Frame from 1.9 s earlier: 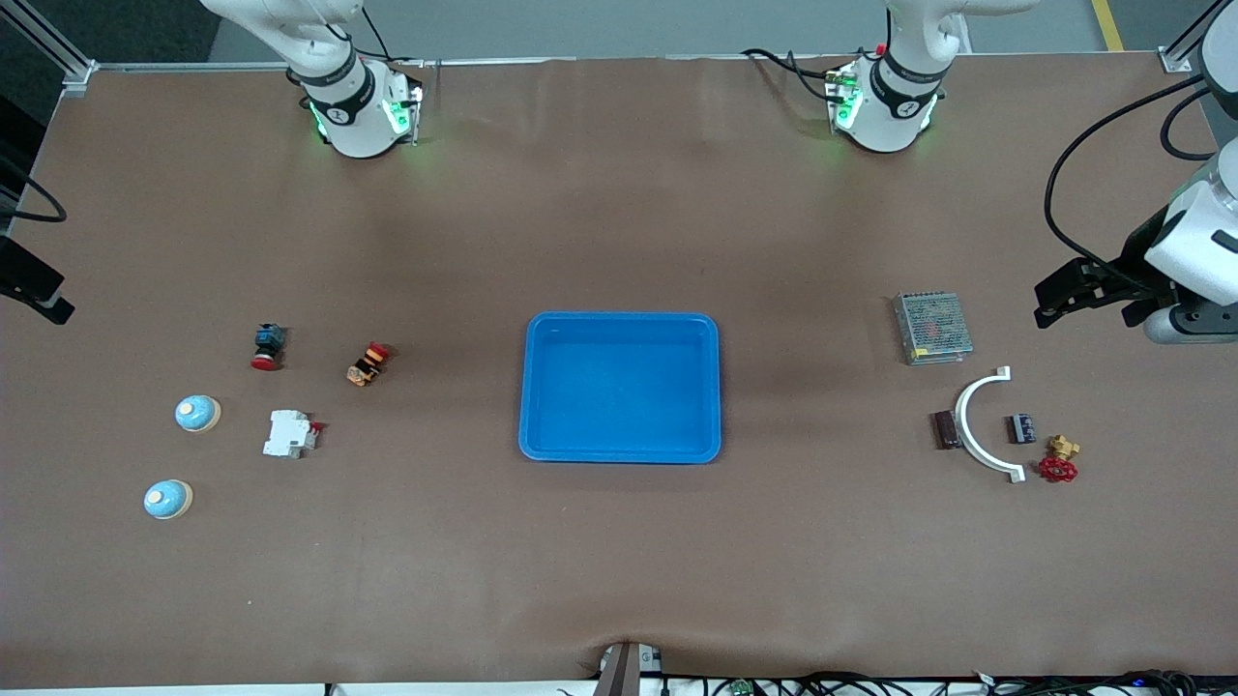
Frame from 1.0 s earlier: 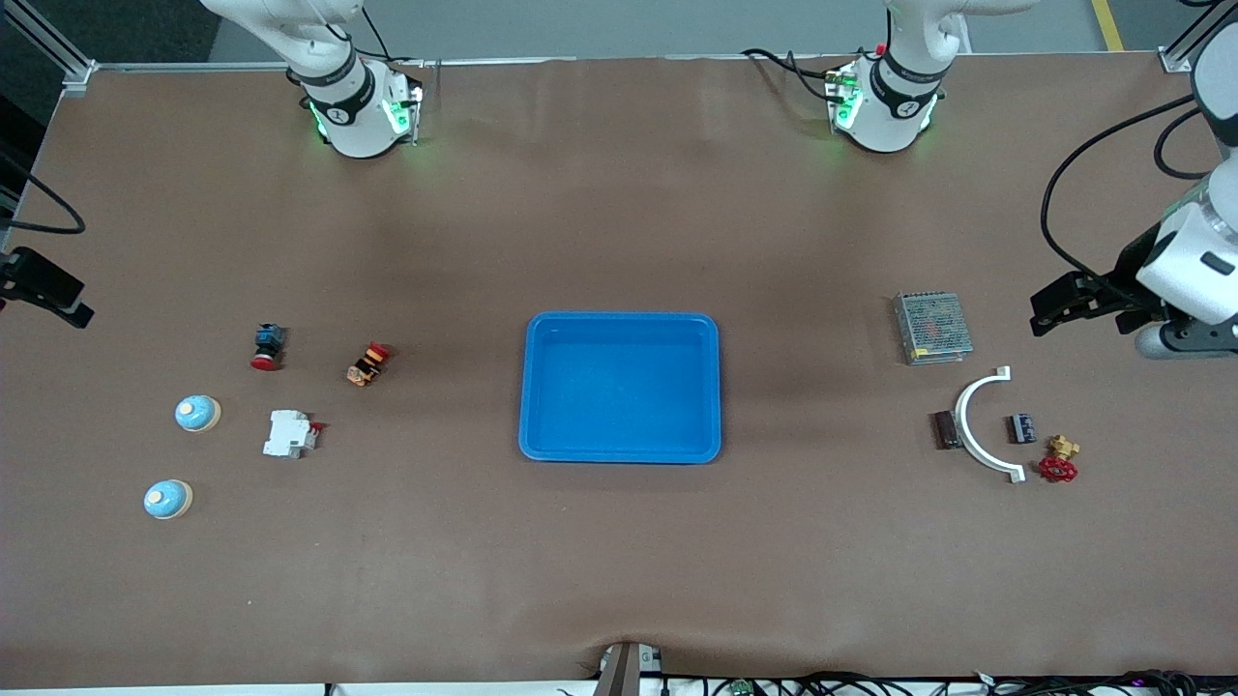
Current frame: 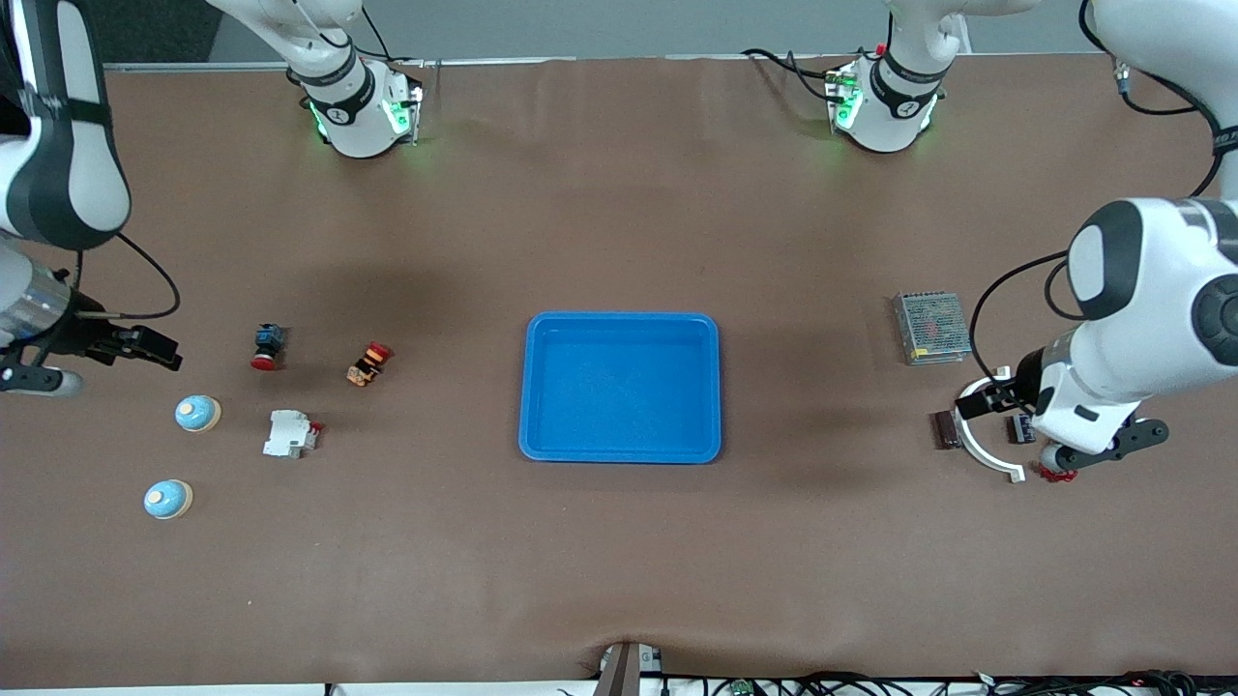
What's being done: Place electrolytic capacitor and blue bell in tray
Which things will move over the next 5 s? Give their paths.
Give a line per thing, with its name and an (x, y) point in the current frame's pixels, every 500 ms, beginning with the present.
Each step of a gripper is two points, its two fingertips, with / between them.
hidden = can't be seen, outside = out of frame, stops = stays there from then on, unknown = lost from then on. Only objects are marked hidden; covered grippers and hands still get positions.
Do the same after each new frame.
blue bell: (197, 412) (197, 412) (197, 412) (197, 412) (197, 412) (197, 412) (196, 416) (190, 418) (207, 411) (284, 401) (389, 384)
robot's left gripper: (963, 412)/(1021, 392) (947, 433)/(1001, 412) (930, 440)/(981, 420) (918, 444)/(968, 425) (912, 443)/(960, 425) (908, 442)/(956, 423) (910, 440)/(958, 422) (908, 445)/(954, 424) (906, 448)/(951, 427) (892, 454)/(936, 430) (905, 462)/(949, 436)
robot's right gripper: (117, 360)/(177, 365) (155, 382)/(207, 389) (159, 395)/(209, 397) (167, 404)/(216, 405) (172, 414)/(220, 414) (173, 414)/(220, 414) (182, 417)/(217, 415) (171, 422)/(206, 420) (192, 412)/(228, 413) (263, 402)/(299, 413) (379, 377)/(412, 398)

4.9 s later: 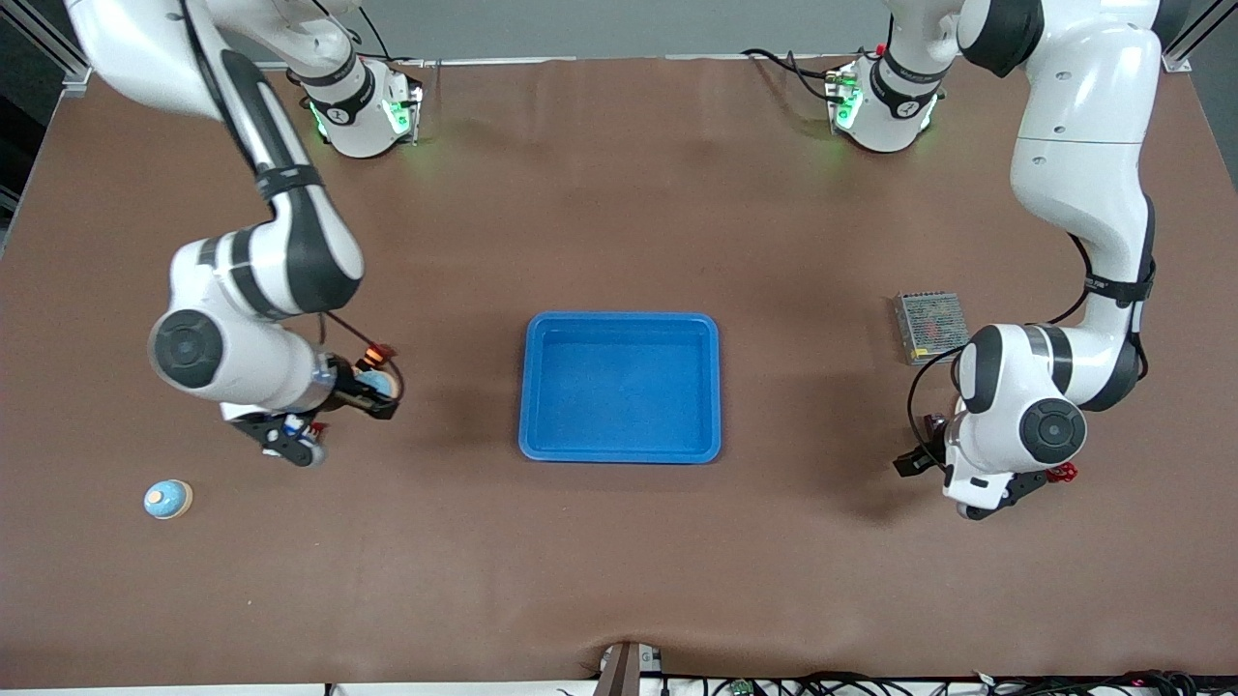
blue bell: (375, 387) (449, 372) (512, 359) (545, 352) (554, 351) (560, 353) stops
dark brown electrolytic capacitor: (936, 433) (935, 433) (933, 433) (929, 434) (924, 439) (923, 448) (901, 451) (833, 438) (765, 426) hidden hidden
robot's left gripper: (903, 462)/(948, 436) (904, 454)/(949, 429) (911, 443)/(956, 419) (905, 443)/(949, 419) (910, 439)/(934, 425) (913, 445)/(929, 435) (905, 464)/(921, 451) (842, 461)/(854, 444) (767, 437)/(777, 419) (699, 415)/(710, 398) (665, 395)/(675, 380)
robot's right gripper: (360, 383)/(394, 403) (445, 359)/(475, 384) (498, 349)/(524, 375) (528, 343)/(553, 367) (540, 333)/(565, 356) (551, 336)/(574, 359) (554, 340)/(577, 363) (555, 341)/(578, 364) (555, 341)/(582, 367) (554, 341)/(588, 373) (513, 348)/(555, 380)

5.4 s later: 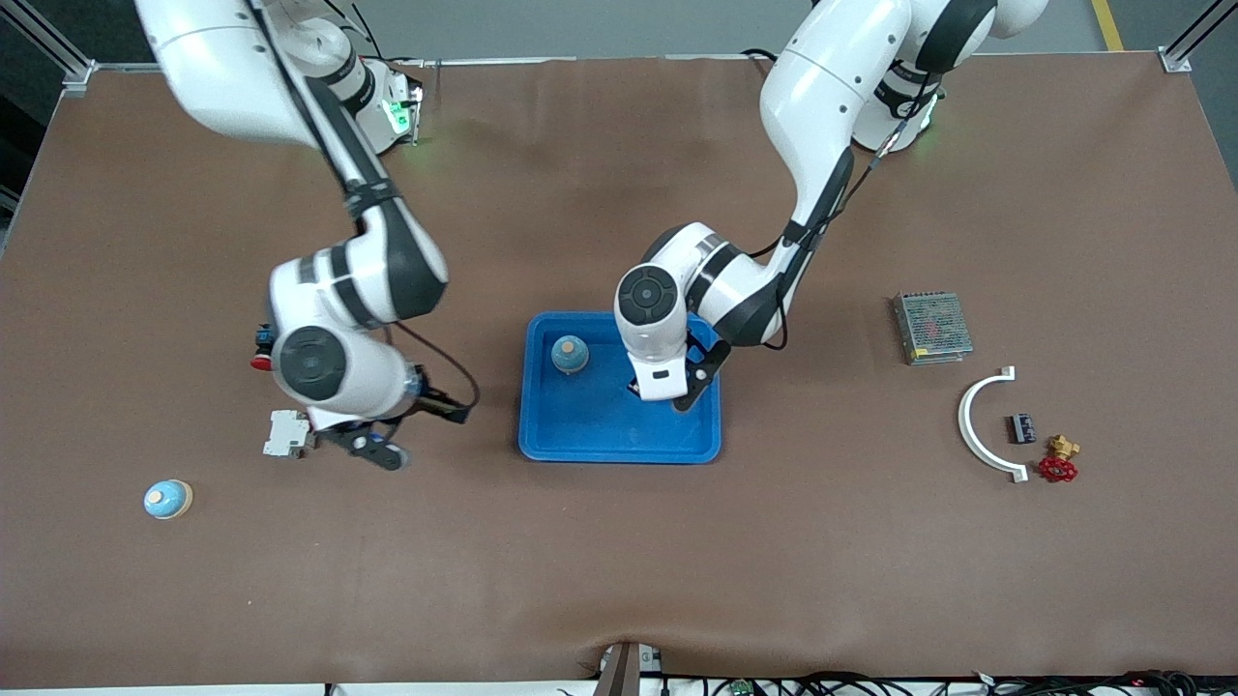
robot's left gripper: (654, 381)/(665, 366) (655, 361)/(666, 347) (658, 358)/(670, 343) (645, 368)/(679, 328) (720, 373)/(771, 339) (876, 391)/(939, 373) (1030, 397)/(1096, 393) (1035, 427)/(1096, 424) (1026, 436)/(1084, 434) (1015, 434)/(1071, 431) (1007, 432)/(1060, 428)
robot's right gripper: (406, 385)/(456, 408) (270, 421)/(327, 427) (199, 441)/(254, 438) (149, 452)/(206, 443) (126, 481)/(184, 465) (125, 496)/(181, 477) (137, 505)/(191, 485) (138, 508)/(191, 487) stops

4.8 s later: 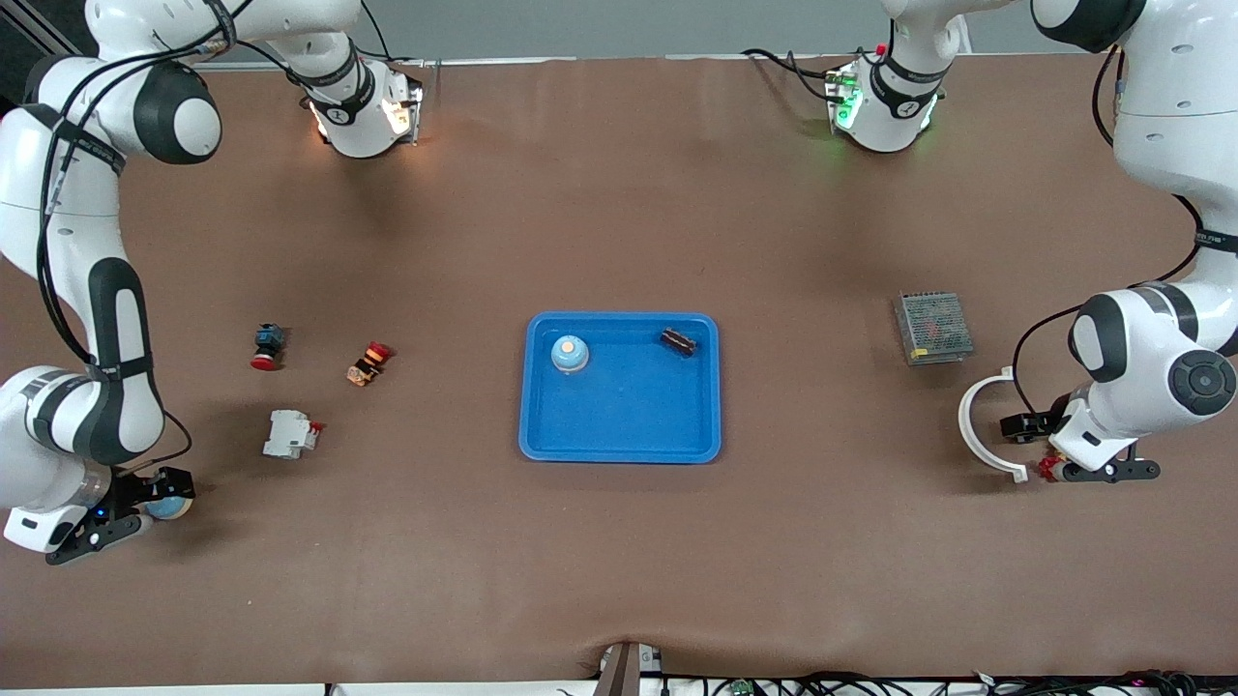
blue bell: (168, 501) (164, 502) (173, 497) (220, 495) (302, 484) (418, 465) (504, 451) (543, 442) (562, 424) (568, 411) (569, 406)
black electrolytic capacitor: (1018, 429) (1013, 429) (1010, 429) (1010, 429) (1011, 429) (1028, 431) (1005, 442) (913, 450) (837, 447) (767, 436) (729, 429)
robot's left gripper: (1008, 433)/(1062, 430) (999, 433)/(1051, 428) (995, 435)/(1047, 430) (1002, 438)/(1028, 435) (1003, 440)/(1022, 438) (1027, 436)/(1047, 434) (1000, 453)/(1018, 445) (904, 455)/(919, 442) (832, 446)/(846, 431) (767, 430)/(781, 416) (716, 434)/(729, 420)
robot's right gripper: (137, 515)/(188, 493) (147, 513)/(183, 498) (157, 506)/(192, 492) (203, 500)/(240, 493) (285, 487)/(322, 494) (405, 460)/(437, 480) (488, 445)/(515, 471) (528, 435)/(553, 460) (551, 414)/(576, 438) (554, 400)/(579, 423) (554, 393)/(579, 415)

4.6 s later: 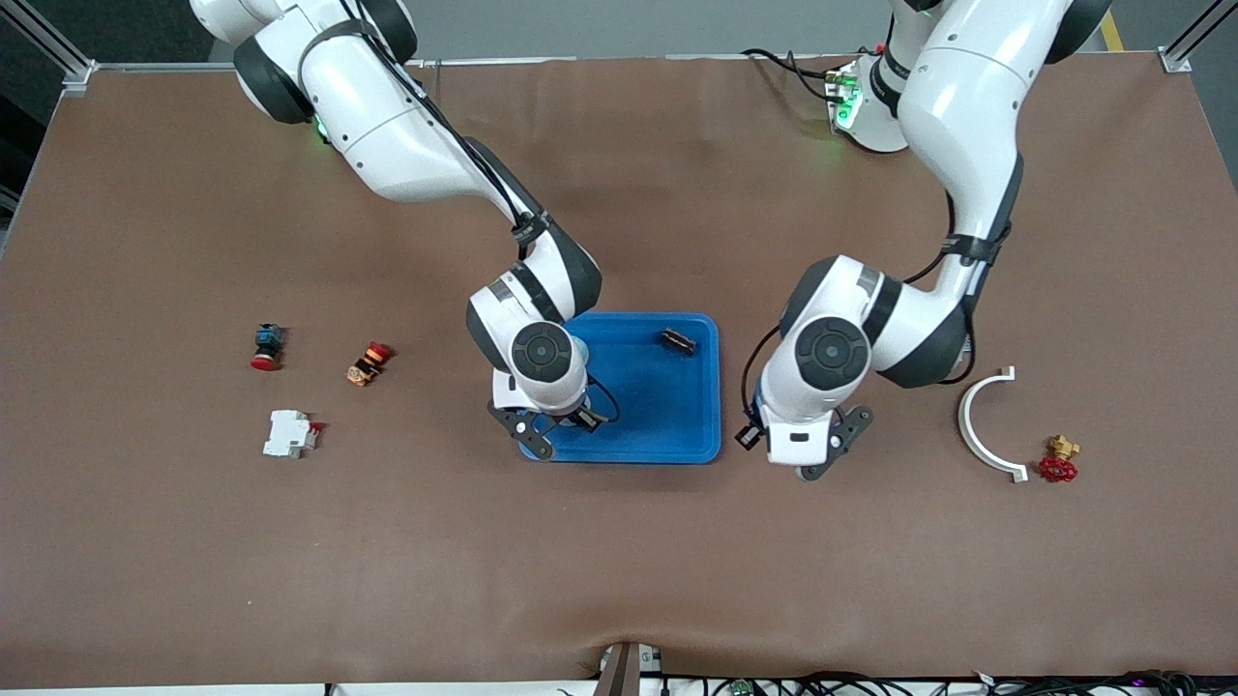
black electrolytic capacitor: (750, 433) (722, 428) (693, 422) (669, 417) (671, 416) (674, 417) (684, 409) (689, 403) stops
robot's left gripper: (754, 430)/(768, 416) (705, 431)/(719, 418) (667, 419)/(681, 406) (671, 418)/(684, 405) (676, 414)/(688, 402) (678, 415)/(692, 401) (677, 432)/(713, 397) (713, 438)/(752, 398) (821, 434)/(869, 395) (985, 412)/(1046, 387) (1063, 378)/(1135, 368)
robot's right gripper: (555, 397)/(580, 420) (554, 393)/(579, 415) (553, 392)/(578, 414) (553, 393)/(578, 414) (551, 383)/(587, 416) (540, 373)/(579, 407) (448, 392)/(497, 421) (321, 426)/(376, 444) (204, 436)/(261, 443) (137, 415)/(200, 419) (78, 359)/(152, 361)

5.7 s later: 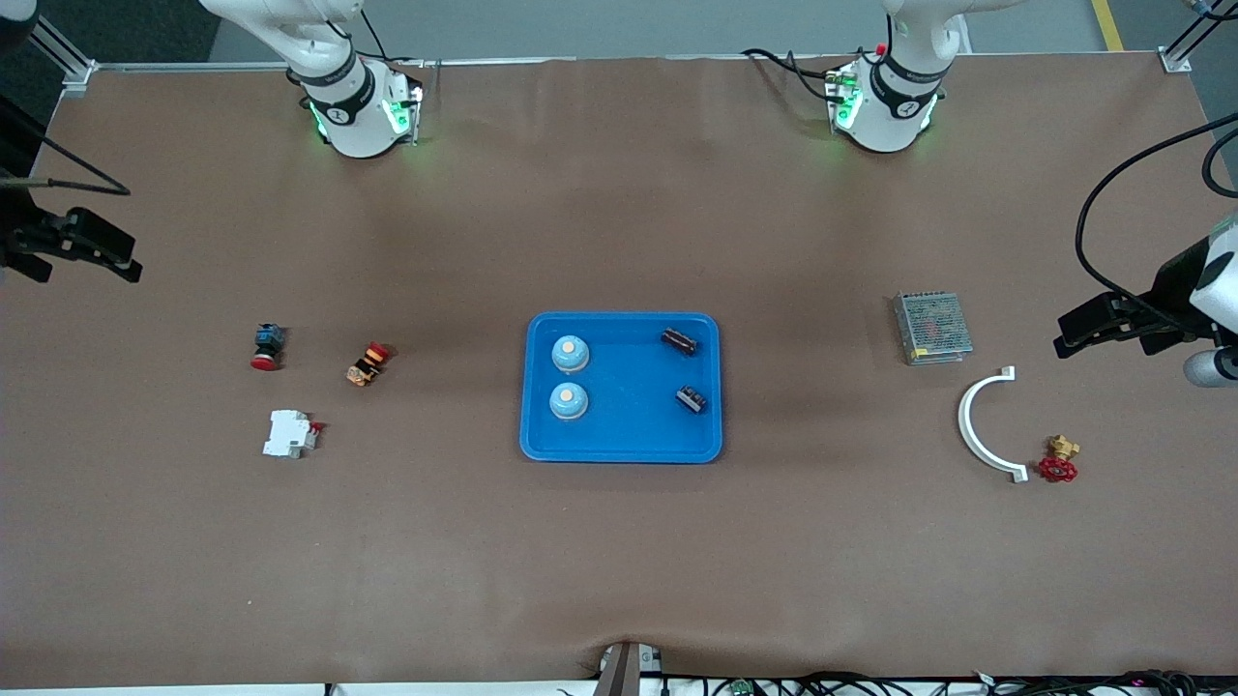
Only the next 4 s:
robot's left gripper: (1061, 352)/(1139, 348) (1048, 353)/(1126, 351) (1029, 352)/(1110, 351) (1039, 353)/(1120, 351) (1048, 354)/(1128, 351) (1046, 352)/(1127, 350) (1084, 341)/(1169, 342) stops
robot's right gripper: (53, 275)/(136, 275) (40, 263)/(129, 261) (26, 262)/(119, 259) (12, 278)/(107, 276) (14, 280)/(107, 279) (18, 287)/(110, 287) (15, 287)/(106, 288) stops

